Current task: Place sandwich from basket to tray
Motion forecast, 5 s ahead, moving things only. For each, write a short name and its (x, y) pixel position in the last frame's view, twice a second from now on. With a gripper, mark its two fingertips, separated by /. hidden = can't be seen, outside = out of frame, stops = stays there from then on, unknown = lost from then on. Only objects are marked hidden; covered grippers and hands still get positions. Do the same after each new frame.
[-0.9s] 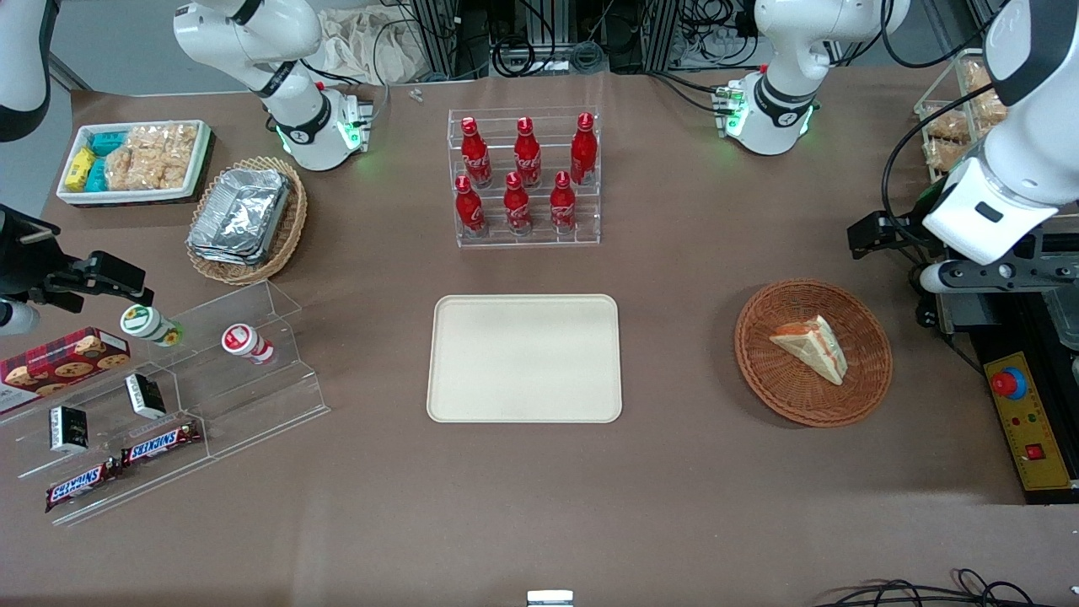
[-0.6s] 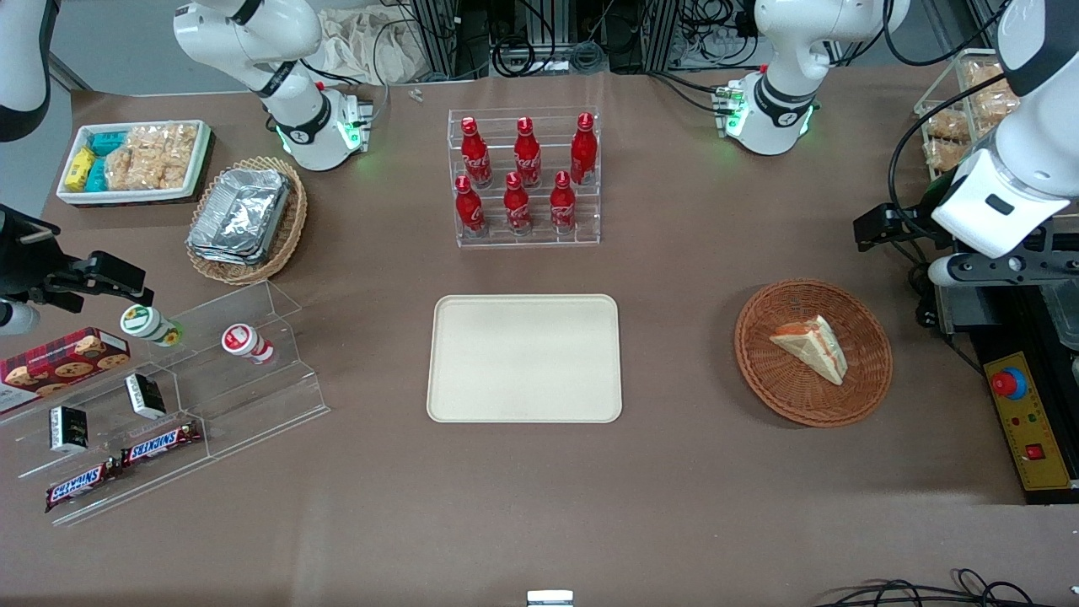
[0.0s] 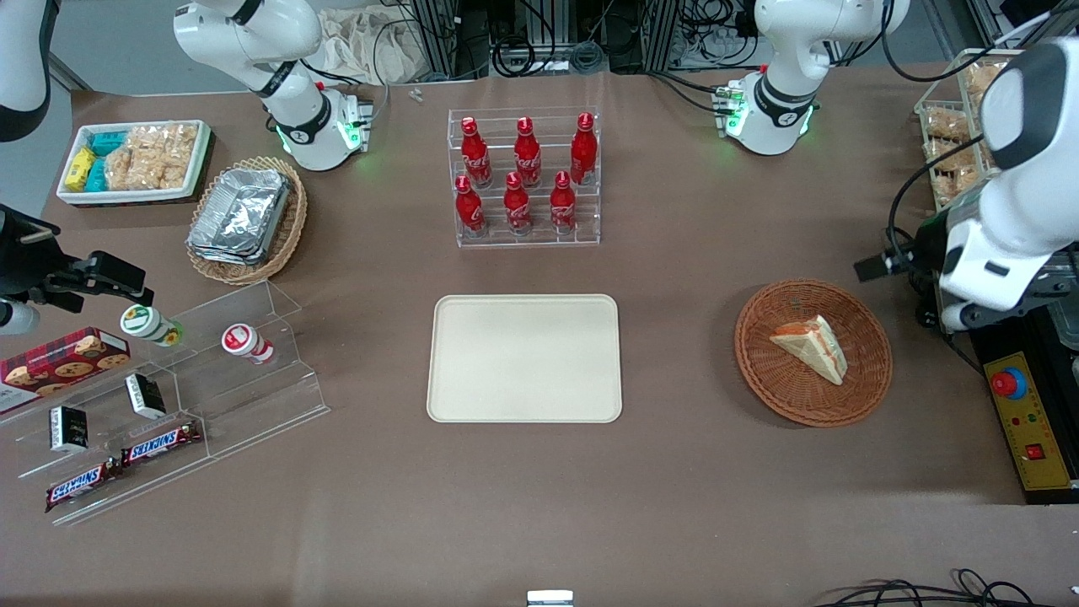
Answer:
triangular sandwich: (813, 347) (813, 347) (813, 348) (819, 354) (790, 352) (705, 338) (630, 332) (599, 350) stops
gripper: (862, 283)/(919, 262) (825, 333)/(857, 297) (810, 348)/(834, 310) (805, 349)/(818, 328) (831, 335)/(841, 325) (740, 297)/(751, 294) (617, 295)/(627, 296) (598, 325)/(607, 325) (587, 340)/(616, 339) (591, 345)/(640, 338) (681, 298)/(740, 294)

